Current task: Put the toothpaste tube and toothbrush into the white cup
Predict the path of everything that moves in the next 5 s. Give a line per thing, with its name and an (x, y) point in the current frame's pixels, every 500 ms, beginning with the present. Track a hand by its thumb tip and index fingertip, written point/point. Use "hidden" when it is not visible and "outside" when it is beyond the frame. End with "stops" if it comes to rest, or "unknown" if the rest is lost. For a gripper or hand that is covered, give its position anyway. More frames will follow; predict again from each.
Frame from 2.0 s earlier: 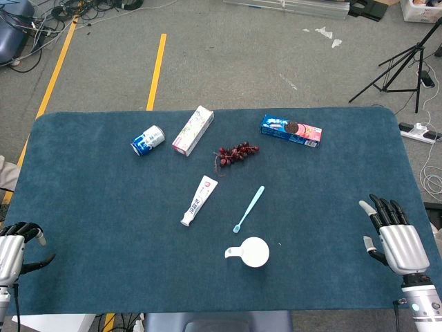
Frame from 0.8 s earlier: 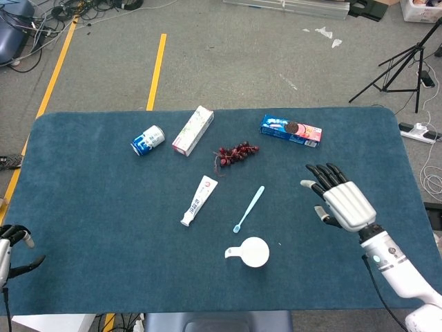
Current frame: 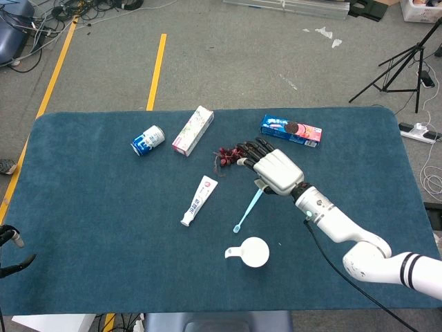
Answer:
white toothpaste tube: (200, 200) (200, 200) (200, 200) (200, 200) (200, 200) (200, 200) (201, 201) (221, 210) stops
left robot hand: (35, 255)/(23, 247) (28, 251)/(14, 243) (24, 251)/(10, 243) (17, 251)/(3, 244) (11, 252)/(0, 244) (9, 252)/(0, 244) (9, 252)/(0, 244) (11, 252)/(0, 245) (13, 253)/(0, 245) (16, 254)/(1, 246) (18, 255)/(3, 248)
right robot hand: (256, 181)/(238, 162) (233, 176)/(215, 161) (221, 184)/(204, 171) (214, 190)/(198, 179) (210, 196)/(193, 187) (207, 201)/(191, 192) (206, 201)/(193, 197) (206, 199)/(205, 203) (208, 200)/(205, 202) (218, 211)/(207, 205) (224, 217)/(210, 209)

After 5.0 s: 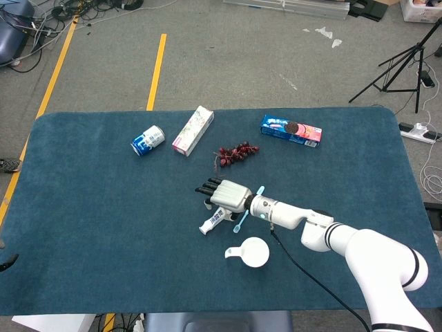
white toothpaste tube: (223, 211) (223, 211) (223, 212) (224, 212) (224, 203) (226, 195) (232, 198) (248, 209) (259, 231) (264, 242) (264, 243)
left robot hand: (18, 255)/(3, 248) (18, 254)/(3, 247) (17, 254)/(2, 247) (17, 254)/(2, 247) (19, 255)/(4, 248) (27, 255)/(12, 248) (34, 256)/(20, 248) (38, 257)/(25, 248) stops
right robot hand: (224, 217)/(210, 209) (222, 223)/(208, 215) (221, 223)/(211, 217) (219, 220)/(214, 215) (220, 209)/(215, 203) (225, 203)/(218, 196) (233, 206)/(225, 198) (250, 218)/(243, 208) (261, 239)/(255, 228) (268, 248)/(261, 238) (267, 249)/(261, 239)

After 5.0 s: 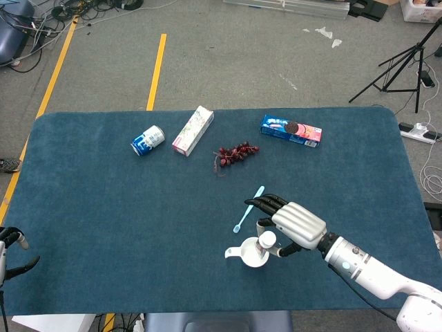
white toothpaste tube: (264, 243) (263, 244) (261, 245) (258, 247) (254, 248) (250, 250) stops
right robot hand: (267, 249)/(261, 239) (265, 249)/(259, 239) (264, 249)/(257, 239) (260, 250)/(253, 241) (256, 252)/(249, 242) (252, 253)/(245, 243) (251, 253)/(244, 244) (251, 253)/(243, 243) (251, 253)/(240, 243) (254, 252)/(242, 242) (258, 250)/(246, 239)

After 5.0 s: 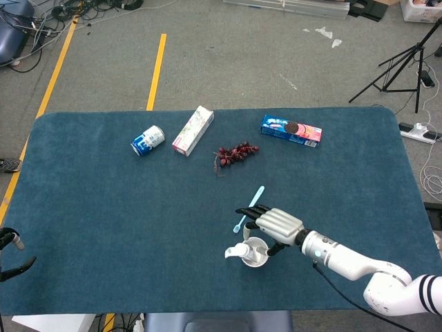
left robot hand: (36, 257)/(23, 249) (35, 257)/(23, 249) (30, 255)/(17, 248) (21, 252)/(8, 245) (17, 251)/(3, 244) (15, 250)/(1, 243) stops
right robot hand: (258, 250)/(246, 239) (271, 226)/(260, 215) (280, 201)/(270, 191) (270, 201)/(258, 191) (262, 205)/(250, 198) (258, 212)/(245, 205) (253, 214)/(241, 207) (252, 215)/(240, 208) stops

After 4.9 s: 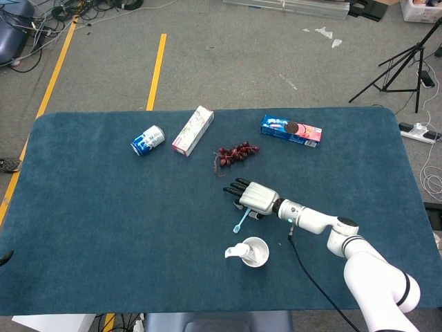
light blue toothbrush: (249, 209) (251, 209) (252, 204) (252, 195) (254, 196) (263, 212) (260, 222) (257, 233) stops
left robot hand: (13, 250)/(0, 243) (14, 251)/(0, 243) (14, 251)/(0, 244) (18, 252)/(3, 245) (23, 253)/(9, 246) (28, 254)/(14, 247) stops
right robot hand: (249, 214)/(241, 208) (250, 213)/(247, 210) (251, 209)/(248, 205) (252, 200)/(248, 195) (255, 200)/(252, 194) (265, 216)/(262, 209) (263, 226)/(260, 220) (260, 237)/(256, 230) stops

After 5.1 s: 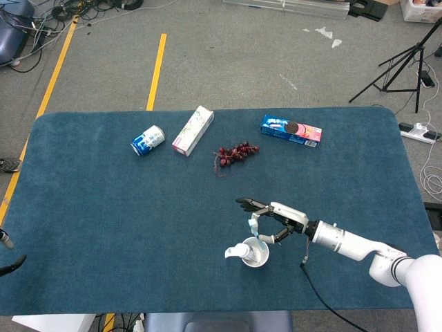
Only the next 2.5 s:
light blue toothbrush: (257, 235) (258, 242) (253, 246) (249, 243) stops
left robot hand: (26, 255)/(12, 248) (26, 255)/(12, 248) (27, 255)/(13, 248) (34, 254)/(21, 246) (44, 252)/(33, 243) (48, 251)/(37, 242)
right robot hand: (259, 237)/(255, 232) (258, 241)/(252, 235) (262, 241)/(253, 235) (277, 242)/(267, 232) (309, 233)/(301, 217) (351, 221)/(348, 202)

